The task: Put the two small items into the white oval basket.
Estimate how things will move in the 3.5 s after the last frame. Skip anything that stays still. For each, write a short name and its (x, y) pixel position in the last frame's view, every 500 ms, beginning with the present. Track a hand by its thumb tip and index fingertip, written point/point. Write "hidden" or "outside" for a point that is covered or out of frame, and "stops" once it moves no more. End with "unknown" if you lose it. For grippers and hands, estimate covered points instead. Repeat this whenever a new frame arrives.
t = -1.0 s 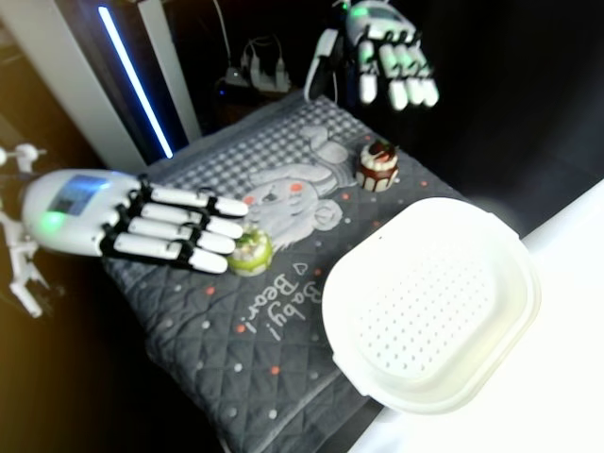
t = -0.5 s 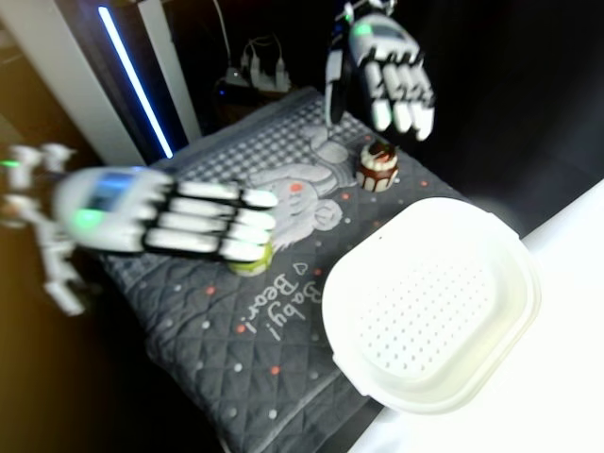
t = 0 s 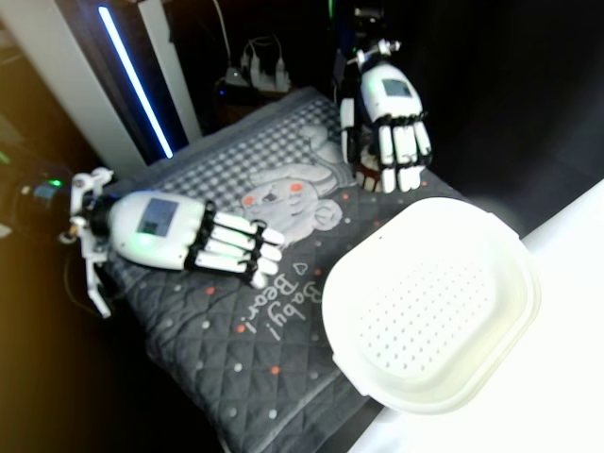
brown and cream toy cake: (377, 166) (378, 164) (377, 160) (398, 186) (419, 211) (442, 232) (480, 239) (487, 241)
left robot hand: (236, 225)/(283, 239) (238, 226)/(267, 240) (238, 225)/(256, 240) (296, 226)/(315, 240) (354, 228)/(374, 241) (393, 222)/(418, 233) (355, 186)/(402, 191) (275, 123)/(308, 46)
right robot hand: (347, 166)/(388, 191) (351, 167)/(388, 182) (353, 166)/(386, 175) (365, 184)/(413, 200) (378, 201)/(441, 225) (386, 207)/(468, 234) (376, 166)/(494, 180) outside

